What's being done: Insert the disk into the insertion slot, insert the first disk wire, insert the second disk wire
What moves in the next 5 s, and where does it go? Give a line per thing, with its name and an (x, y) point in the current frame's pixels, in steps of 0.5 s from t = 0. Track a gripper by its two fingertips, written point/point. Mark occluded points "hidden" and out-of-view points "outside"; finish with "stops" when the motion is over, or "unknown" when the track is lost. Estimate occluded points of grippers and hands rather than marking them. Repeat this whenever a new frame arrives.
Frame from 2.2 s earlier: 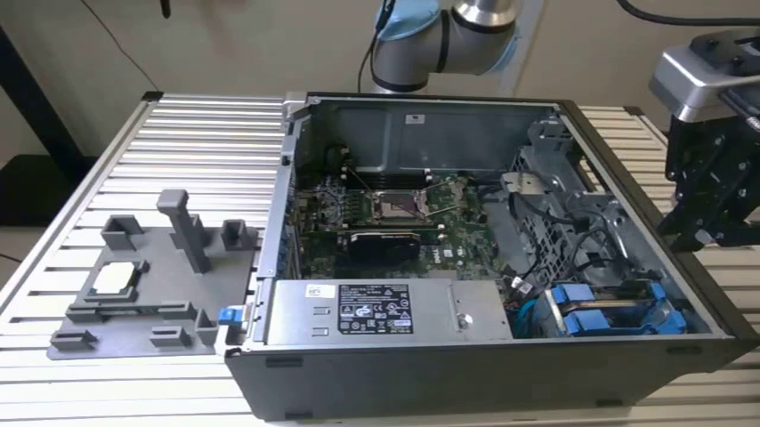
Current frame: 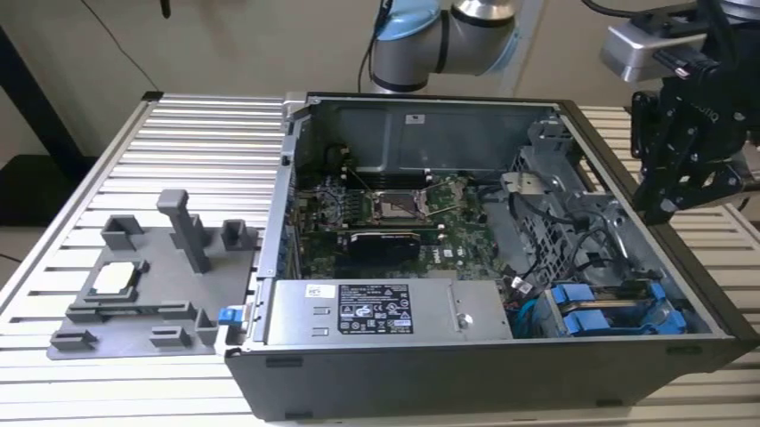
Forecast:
gripper: (642, 210)/(653, 223) (620, 212)/(630, 225) (597, 213)/(606, 225) (584, 213)/(593, 225) (574, 211)/(583, 222) (574, 214)/(583, 225) (572, 219)/(582, 229) (571, 223)/(581, 234) stops

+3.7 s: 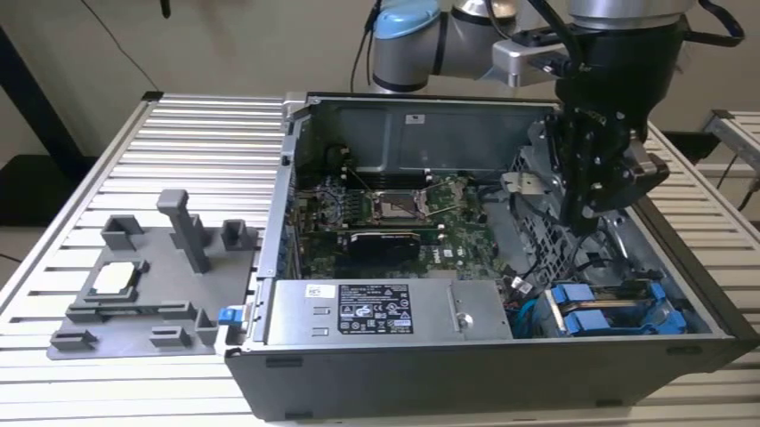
black disk cable: (543, 215) (543, 215) (543, 215) (543, 215) (542, 215) (542, 215) (541, 215) (541, 215) (543, 216) (551, 217) (559, 219)
gripper: (571, 224)/(581, 235) (573, 227)/(578, 232) (574, 228)/(577, 231) (574, 227)/(578, 232) (571, 224)/(583, 237) (569, 225)/(581, 237) (571, 228)/(578, 236) (573, 230)/(576, 234) (576, 234)/(580, 237) (589, 243)/(593, 247) (601, 256)/(605, 260)

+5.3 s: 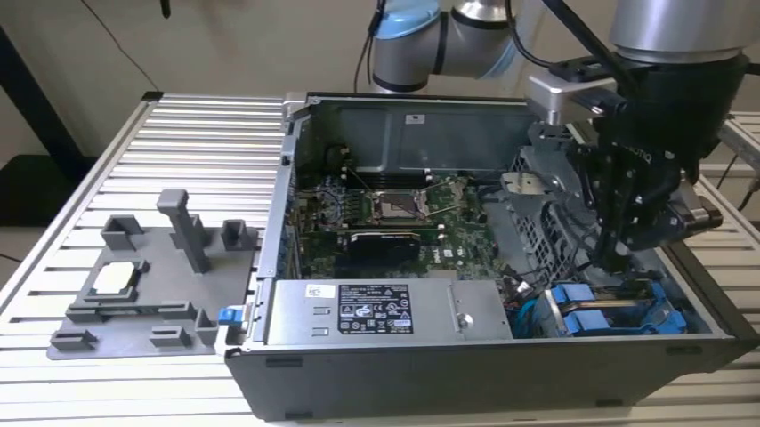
gripper: (608, 265)/(613, 269) (619, 277)/(623, 282) (611, 267)/(615, 272) (602, 254)/(605, 259) (599, 248)/(602, 253) (603, 251)/(607, 255) (610, 254)/(613, 259) (618, 262)/(621, 267) (619, 269)/(623, 274) (620, 270)/(623, 275) (616, 265)/(619, 270)

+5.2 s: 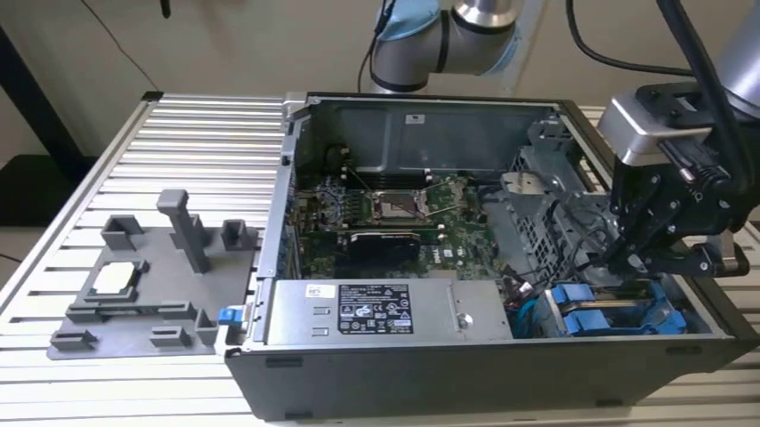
gripper: (614, 265)/(618, 270) (616, 272)/(619, 278) (614, 278)/(617, 283) (611, 277)/(614, 282) (612, 278)/(614, 284) (611, 279)/(613, 285) (610, 280)/(612, 285) (610, 280)/(613, 286) (609, 282)/(611, 288) stops

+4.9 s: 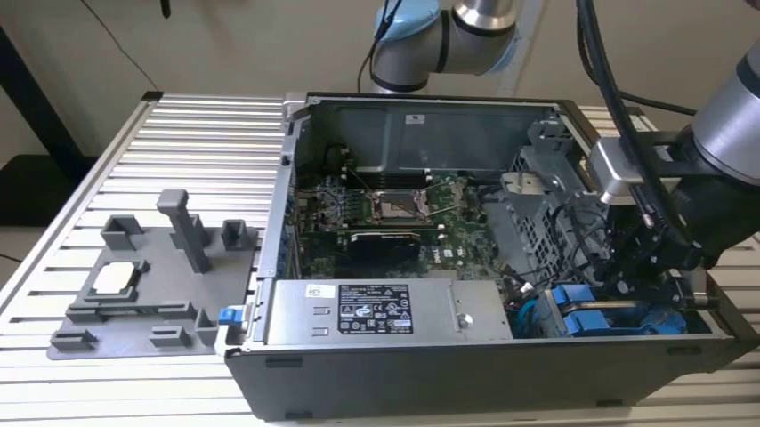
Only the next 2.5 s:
gripper: (606, 282)/(610, 292) (609, 276)/(614, 289) (616, 267)/(622, 280) (628, 253)/(634, 266) (644, 244)/(645, 244) (646, 242)/(646, 243)

